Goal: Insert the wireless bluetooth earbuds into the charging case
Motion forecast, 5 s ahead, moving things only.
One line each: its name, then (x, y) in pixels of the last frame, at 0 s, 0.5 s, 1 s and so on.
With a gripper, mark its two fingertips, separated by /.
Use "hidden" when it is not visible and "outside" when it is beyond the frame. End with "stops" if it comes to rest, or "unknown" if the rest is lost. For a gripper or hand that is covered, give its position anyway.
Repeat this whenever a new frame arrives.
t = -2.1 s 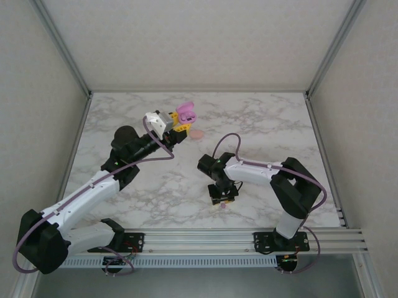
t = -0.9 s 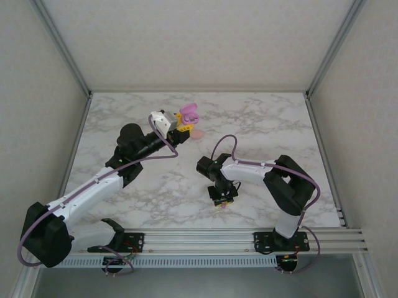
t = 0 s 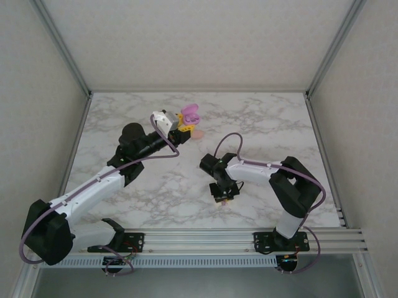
purple charging case: (190, 115) (194, 118) (197, 121) (200, 123) (204, 125) stops
purple earbud: (225, 203) (224, 176) (224, 148) (221, 138) (218, 129) (212, 128) (211, 127) (210, 127) (210, 128) (210, 128) hidden
robot's left gripper: (187, 118)/(192, 123) (188, 119)/(193, 124) (194, 124)/(198, 130) (199, 129)/(202, 135) (201, 127)/(204, 134) (202, 127)/(205, 134) stops
robot's right gripper: (219, 201)/(223, 200) (220, 185)/(223, 185) (222, 145)/(224, 146) (222, 127)/(223, 129) (217, 124)/(218, 125) (211, 123)/(212, 125) (210, 121)/(211, 123) (208, 122)/(211, 124) (209, 120)/(213, 123) (214, 113)/(222, 117) (207, 110)/(215, 116)

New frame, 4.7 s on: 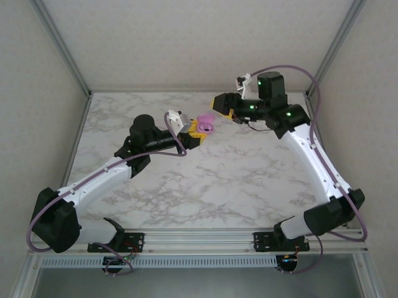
purple charging case: (206, 124) (205, 122) (204, 120) (205, 119) (209, 118) (216, 125) (220, 133) (218, 136) (219, 138) hidden hidden
robot's left gripper: (202, 126)/(205, 133) (201, 122)/(205, 128) (202, 118)/(205, 125) (202, 117)/(206, 123) (201, 116)/(208, 127) (191, 115)/(201, 128) (169, 114)/(184, 122) (160, 118)/(177, 122) (154, 117)/(171, 118) (131, 117)/(150, 113) (119, 122)/(139, 115)
robot's right gripper: (210, 106)/(218, 111) (209, 116)/(216, 121) (205, 118)/(208, 124) (204, 116)/(205, 120) (210, 115)/(211, 119) (226, 117)/(228, 121) (219, 130)/(221, 133) (216, 132)/(220, 137) (216, 132)/(228, 137) (186, 132)/(199, 131) (161, 145)/(177, 140)

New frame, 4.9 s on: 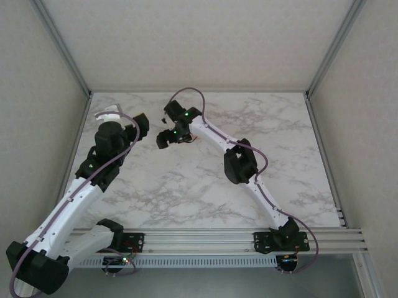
robot's left gripper: (119, 121)/(139, 114) (120, 123)/(140, 116) (119, 124)/(139, 116) (120, 124)/(140, 117) (126, 126)/(145, 119) (128, 126)/(148, 119) (128, 126)/(147, 119) (128, 126)/(147, 119) (128, 126)/(147, 119) (130, 125)/(148, 118) (143, 120)/(160, 116)
robot's right gripper: (161, 145)/(177, 140) (163, 142)/(178, 136) (162, 148)/(175, 139) (167, 148)/(175, 142) (193, 171)/(204, 169) (187, 181)/(202, 182) (187, 182)/(203, 181) (189, 187)/(200, 176) (189, 189)/(197, 177) (189, 188)/(194, 179) (192, 173)/(196, 163)

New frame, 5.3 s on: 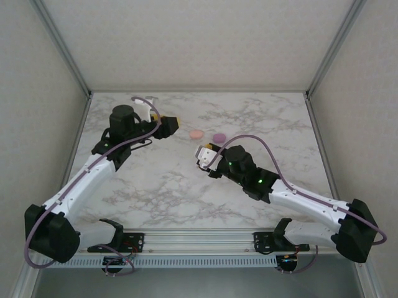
white charging case: hidden (204, 139) (203, 138) (202, 137) (198, 136) (196, 134) (197, 132) (198, 130) (197, 129) (196, 125) (192, 121)
robot's left gripper: (165, 116)/(178, 118) (193, 129)/(200, 135) (200, 139)/(204, 143) (203, 141)/(205, 144) (202, 139)/(204, 141) (196, 132)/(198, 137) (198, 130)/(200, 134) (199, 130)/(200, 135) (199, 131)/(200, 136) (195, 125)/(198, 129) (191, 122)/(194, 127)
robot's right gripper: (199, 158)/(204, 148) (201, 148)/(206, 138) (200, 146)/(205, 136) (199, 146)/(204, 136) (201, 146)/(210, 131) (216, 131)/(226, 120) (203, 135)/(210, 128) (203, 132)/(211, 126) (204, 123)/(214, 118) (210, 122)/(218, 120) (239, 133)/(247, 138)

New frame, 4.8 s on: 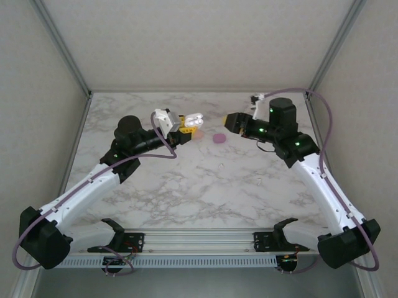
robot's right gripper: (223, 120)/(231, 123) (236, 150)/(244, 156) (255, 173)/(264, 177) (254, 178)/(263, 181) (254, 178)/(262, 180) (254, 179)/(261, 181) (255, 178)/(262, 180) (256, 179)/(262, 180) (256, 179)/(262, 180) (255, 164)/(260, 165) (233, 118)/(239, 117)

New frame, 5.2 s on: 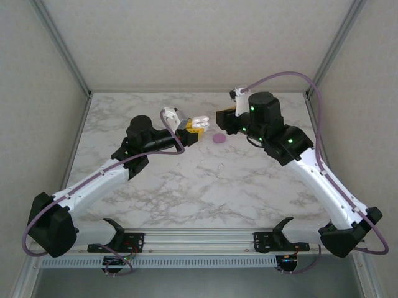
robot's right gripper: (217, 112)/(223, 110) (206, 112)/(212, 110) (204, 113)/(210, 111) (203, 114)/(208, 111) (202, 116)/(208, 112) (201, 120)/(209, 115) (202, 118)/(215, 113) (210, 115)/(216, 113) (205, 118)/(209, 117) (204, 116)/(209, 115) (207, 114)/(213, 113)

